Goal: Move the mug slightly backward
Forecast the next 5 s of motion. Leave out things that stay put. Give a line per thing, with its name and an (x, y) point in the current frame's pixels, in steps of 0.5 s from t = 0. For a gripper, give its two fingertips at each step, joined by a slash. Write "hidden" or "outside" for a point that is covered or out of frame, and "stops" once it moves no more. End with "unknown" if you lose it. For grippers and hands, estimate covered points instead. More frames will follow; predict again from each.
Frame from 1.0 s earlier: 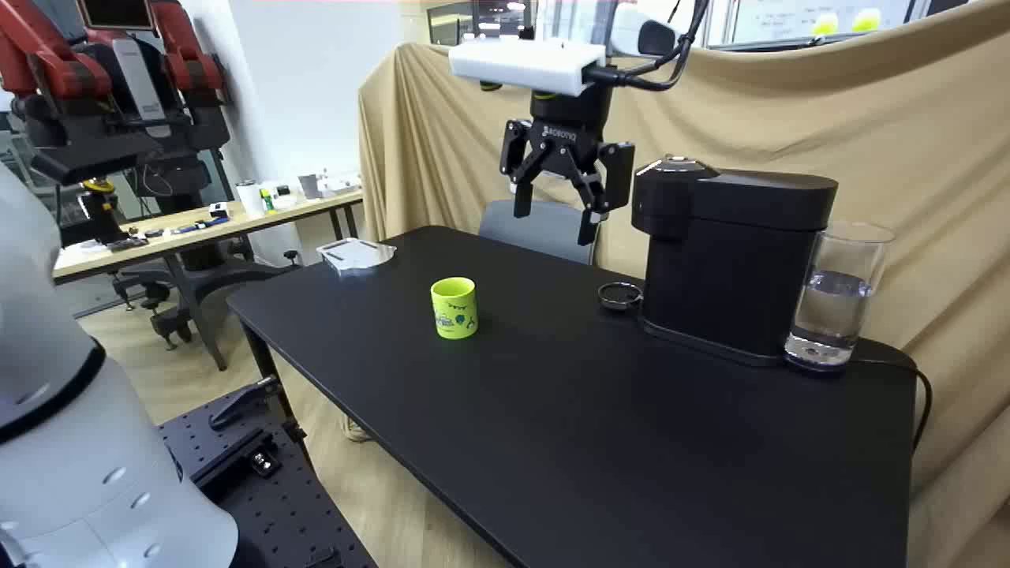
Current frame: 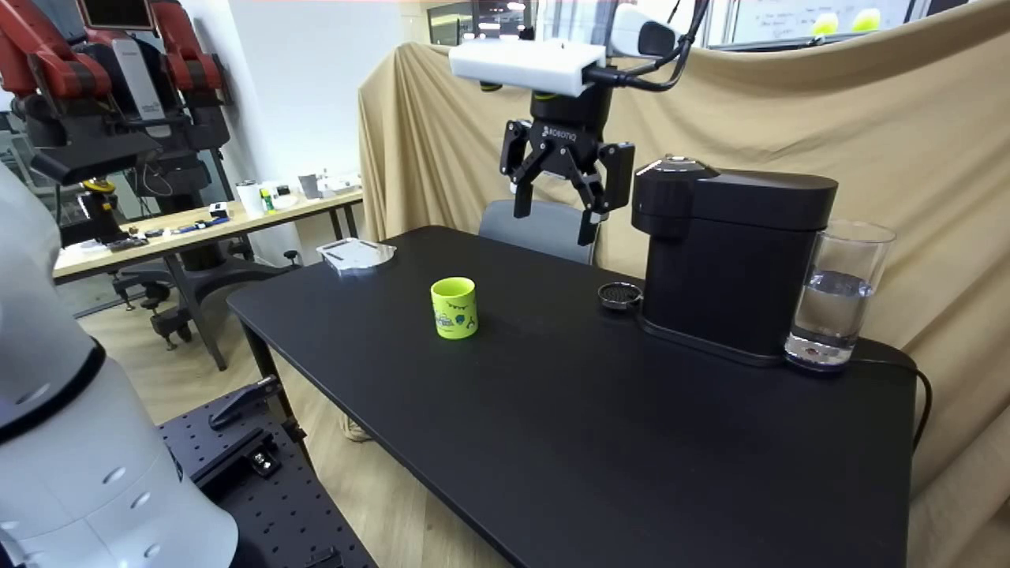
gripper: (585, 241)/(526, 217) (585, 241)/(526, 217) (581, 242)/(522, 220) (542, 261)/(491, 253) (526, 269)/(478, 263) (506, 278)/(460, 272) (490, 286)/(448, 282) (504, 295)/(465, 292) (489, 304)/(471, 303) (475, 304)/(471, 304) (484, 296)/(479, 296)

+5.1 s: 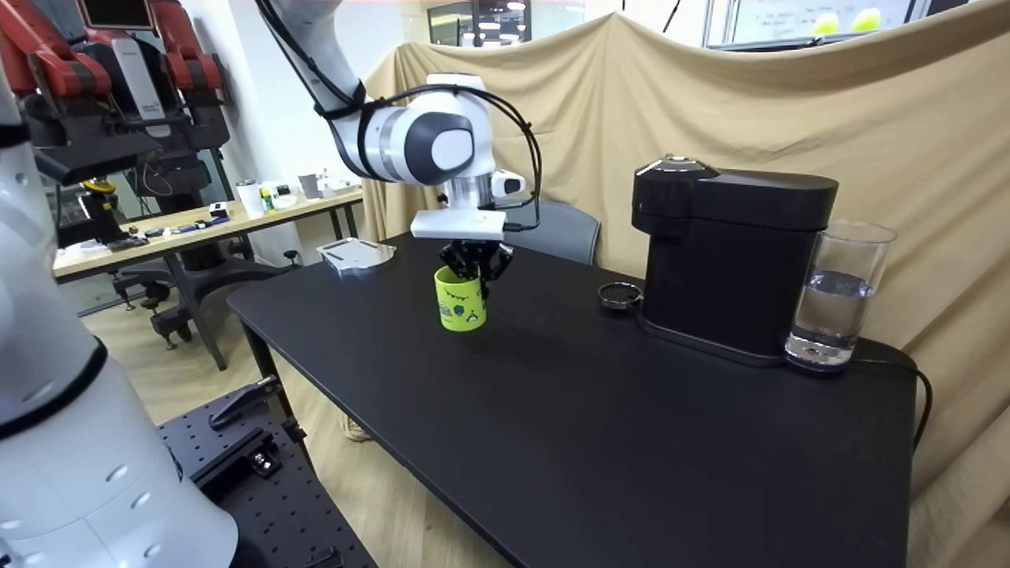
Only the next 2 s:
lime green mug: (461, 298) (461, 329) (460, 351) (459, 368) (461, 369)
gripper: (486, 296)/(481, 295) (487, 325)/(482, 324) (491, 350)/(486, 350) (487, 369)/(482, 368) (503, 365)/(481, 360)

